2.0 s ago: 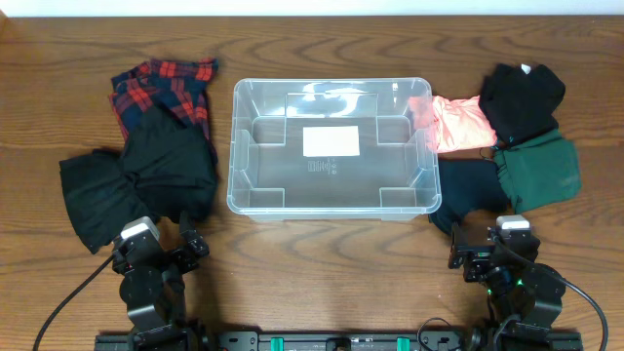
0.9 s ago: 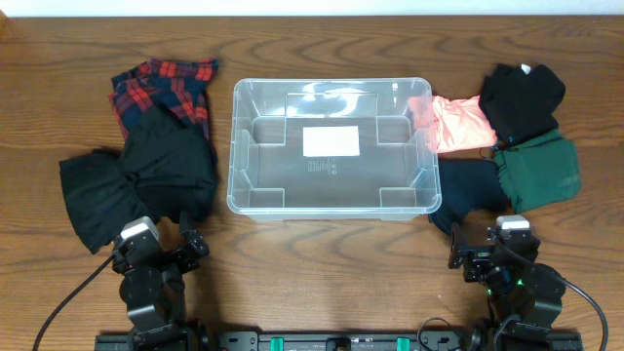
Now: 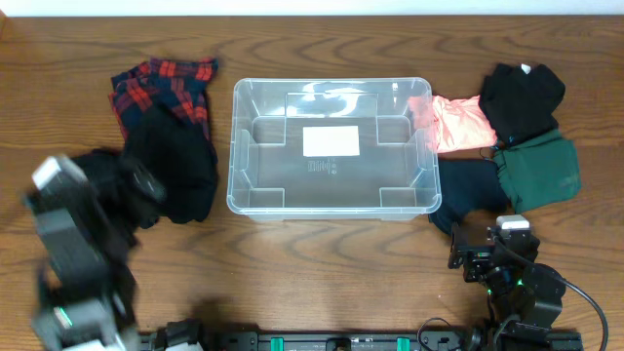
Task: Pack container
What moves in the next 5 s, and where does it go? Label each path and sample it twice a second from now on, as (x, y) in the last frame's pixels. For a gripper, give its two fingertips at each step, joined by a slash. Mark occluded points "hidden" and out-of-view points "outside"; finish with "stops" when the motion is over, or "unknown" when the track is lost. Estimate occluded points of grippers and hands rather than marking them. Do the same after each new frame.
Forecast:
large black garment: (142, 178) (142, 178) (142, 178) (143, 178) (151, 178) (166, 175) (204, 143) (256, 91) (312, 55) (372, 82) (380, 93)
red and navy plaid garment: (164, 114) (164, 114) (164, 114) (164, 114) (167, 114) (174, 115) stops
robot's left gripper: (90, 192)/(132, 152) (15, 175)/(63, 131) (23, 227)/(57, 184) (33, 222)/(63, 187) (67, 204)/(87, 178) (115, 187)/(116, 186) (88, 159)/(89, 159) (101, 61)/(102, 61) (284, 7)/(286, 6) (360, 45)/(361, 44) (370, 49)/(372, 49)

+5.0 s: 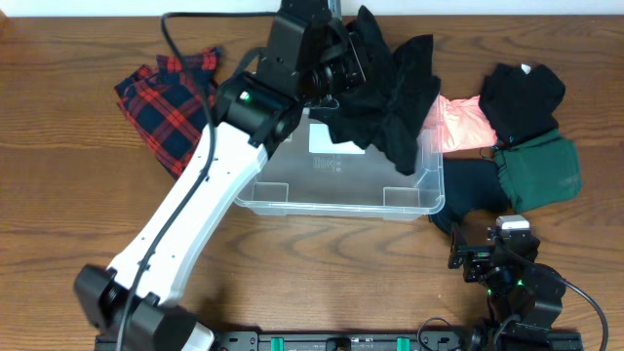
large black garment: (380, 93) (383, 123) (353, 149) (361, 144) (353, 164) (333, 165) stops
clear plastic bin: (339, 147) (339, 147) (341, 148) (341, 148) (342, 149) (324, 149) stops
robot's left gripper: (370, 49)/(372, 49) (378, 63)/(379, 63) (337, 115)/(338, 115) (365, 96)/(367, 96) (342, 133)/(352, 129) (198, 128)/(232, 103) (96, 119)/(130, 88) (149, 104)/(183, 93) (116, 139)/(142, 114) (140, 139)/(161, 115) (168, 127)/(179, 116)

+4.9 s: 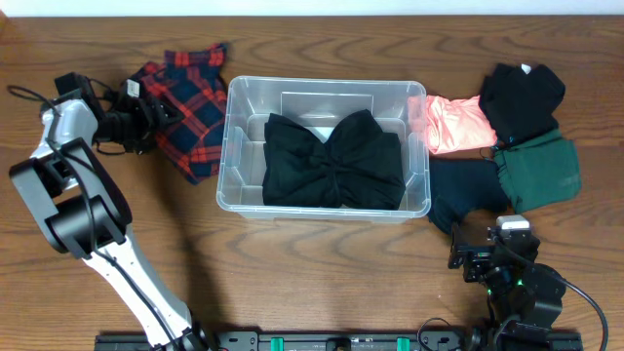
red and navy plaid garment: (184, 111) (172, 106) (177, 54) (289, 114) (291, 137) (290, 139) (290, 143) stops
robot's left gripper: (167, 130)/(182, 114) (167, 123)/(169, 121) (160, 33)/(164, 33) (270, 102)/(274, 102) (265, 141)/(269, 140) (248, 108)/(269, 101) (249, 87)/(271, 82) (267, 126)/(285, 124) (256, 81)/(280, 79) (281, 172)/(307, 173) (278, 178)/(304, 175)

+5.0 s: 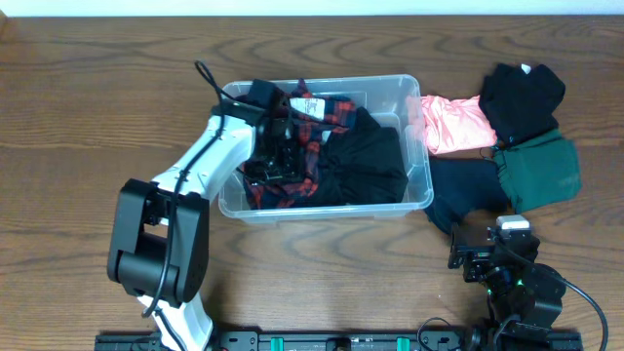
large black garment: (337, 163) (307, 141) (305, 142) (303, 142) (307, 147) stops
red and navy plaid garment: (290, 147) (263, 123) (260, 126) (256, 129) stops
clear plastic bin: (325, 148) (293, 129) (290, 129) (287, 130) (291, 134) stops
robot's left gripper: (278, 178)/(304, 175) (248, 156)/(276, 156) (231, 83)/(266, 85) (246, 91)/(277, 93) (255, 100)/(286, 103) (105, 20)/(172, 18) outside/(41, 45) stops
robot's right gripper: (454, 224)/(505, 222) (454, 224)/(505, 222) (454, 224)/(505, 222) (454, 224)/(505, 222) (454, 224)/(505, 222) (454, 224)/(505, 222) (454, 224)/(505, 222) (454, 217)/(506, 215) (460, 188)/(505, 177) (477, 77)/(519, 87) (583, 129)/(607, 174)

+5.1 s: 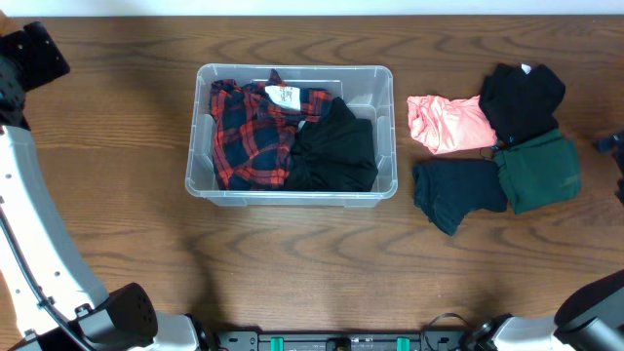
folded green garment: (537, 172) (537, 171) (540, 161) (557, 111) (459, 59) (382, 51) (370, 75) (357, 99) (349, 113) (341, 126) (345, 123)
robot's right gripper: (598, 145)/(619, 191) (549, 174)/(566, 212) (538, 167)/(551, 190) (558, 150)/(559, 151) (476, 36)/(477, 36) (340, 78)/(341, 78) (342, 110)/(343, 111) (366, 99)/(367, 100) (318, 102)/(319, 101) (346, 123)/(349, 123) (350, 88)/(376, 85)

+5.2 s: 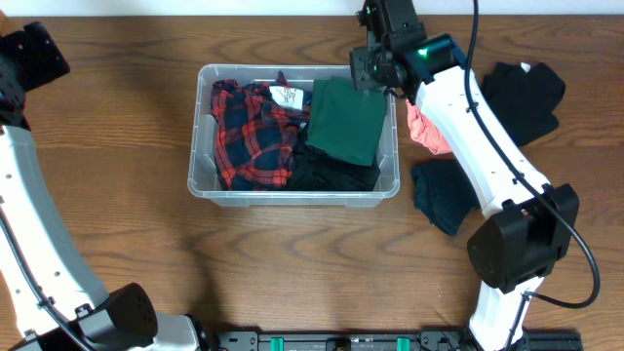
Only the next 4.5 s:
small black garment with white tag: (521, 102) (521, 102) (521, 102) (521, 102) (521, 102) (519, 102) (505, 103) (423, 100) (324, 96) (320, 129)
pink garment: (451, 124) (451, 124) (451, 124) (451, 124) (451, 124) (451, 124) (438, 127) stops
robot's right gripper: (356, 67)/(377, 64) (337, 110)/(338, 109) (333, 79)/(353, 74) (532, 36)/(575, 59) (555, 95)/(583, 125) (528, 92)/(546, 114) (517, 107)/(519, 109) (467, 16)/(469, 16) (331, 87)/(333, 86) (313, 127)/(315, 126)

